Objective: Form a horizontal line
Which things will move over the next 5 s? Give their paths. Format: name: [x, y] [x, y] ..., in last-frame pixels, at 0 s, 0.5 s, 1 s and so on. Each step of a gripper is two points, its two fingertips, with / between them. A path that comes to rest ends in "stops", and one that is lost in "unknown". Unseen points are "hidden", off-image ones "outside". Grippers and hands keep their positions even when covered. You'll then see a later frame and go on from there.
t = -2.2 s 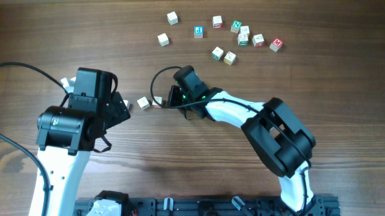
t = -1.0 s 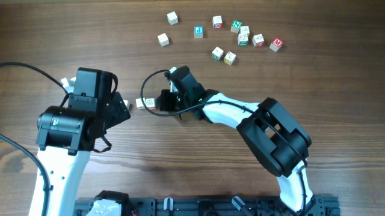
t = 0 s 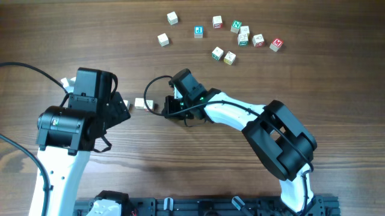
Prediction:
robot's right gripper: [163, 114]/[163, 114] [152, 122]/[152, 122] [149, 117]/[149, 117] [148, 116]/[148, 116] [147, 113]/[147, 113] [147, 112]/[147, 112] [148, 114]/[148, 114] [146, 112]/[146, 112] [144, 110]/[144, 110] [152, 122]/[153, 122] [159, 100]/[159, 100]

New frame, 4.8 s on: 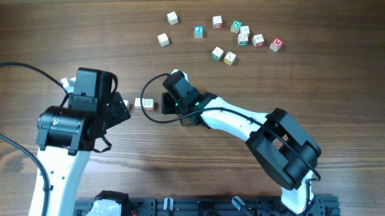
robot's right gripper: [164, 101]/[165, 101] [158, 102]/[158, 102] [156, 105]/[157, 105] [155, 106]/[155, 106] [161, 77]/[162, 77] [146, 79]/[147, 79] [140, 89]/[140, 89] [140, 91]/[140, 91] [140, 94]/[141, 94] stops

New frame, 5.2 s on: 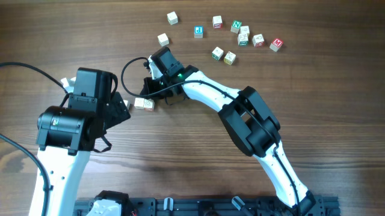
robot's left gripper: [81, 123]/[116, 107] [81, 123]/[116, 107] [81, 123]/[116, 107] [81, 123]/[116, 107] [104, 90]/[105, 90] [105, 105]/[105, 105] [117, 107]/[117, 107] [120, 106]/[120, 105] [123, 102]/[123, 102] [125, 101]/[125, 101] [113, 112]/[113, 112]
robot's right gripper: [141, 95]/[141, 95] [141, 96]/[142, 96] [142, 96]/[142, 96] [159, 77]/[159, 77] [189, 68]/[189, 69] [195, 67]/[195, 67] stops

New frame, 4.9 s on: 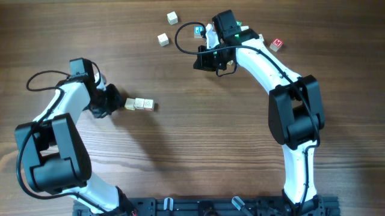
robot's left gripper: [120, 105]/[120, 105] [65, 122]/[89, 101] [59, 128]/[83, 103] stops
robot's right gripper: [195, 66]/[195, 66] [175, 74]/[175, 74] [145, 96]/[145, 96] [121, 105]/[121, 105] [123, 110]/[124, 110] [122, 112]/[123, 112] [127, 109]/[127, 109] [128, 108]/[128, 108] stops

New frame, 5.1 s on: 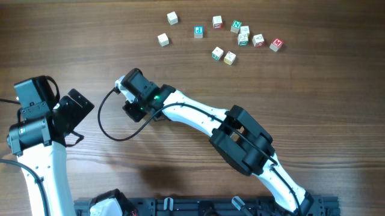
robot's right gripper: [128, 108]/[128, 108] [154, 92]/[154, 92] [158, 105]/[158, 105] [155, 107]/[156, 107] [152, 104]/[152, 104] [158, 105]/[158, 105] [155, 105]/[155, 105] [154, 106]/[155, 106] [150, 104]/[151, 104] [170, 97]/[170, 97] [247, 37]/[285, 45]

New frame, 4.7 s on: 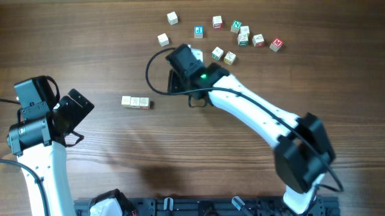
robot's left gripper: [59, 128]/[83, 103] [59, 128]/[83, 103] [59, 128]/[83, 103] [59, 128]/[83, 103] [59, 128]/[83, 103] [59, 128]/[83, 103] [59, 128]/[83, 103] [59, 128]/[83, 103] [59, 128]/[83, 103] [72, 120]/[101, 102] [85, 115]/[113, 107]
robot's right gripper: [172, 82]/[192, 84] [278, 33]/[320, 44] [318, 74]/[352, 82] [305, 104]/[334, 101] [290, 105]/[317, 111] [286, 107]/[318, 110] stops

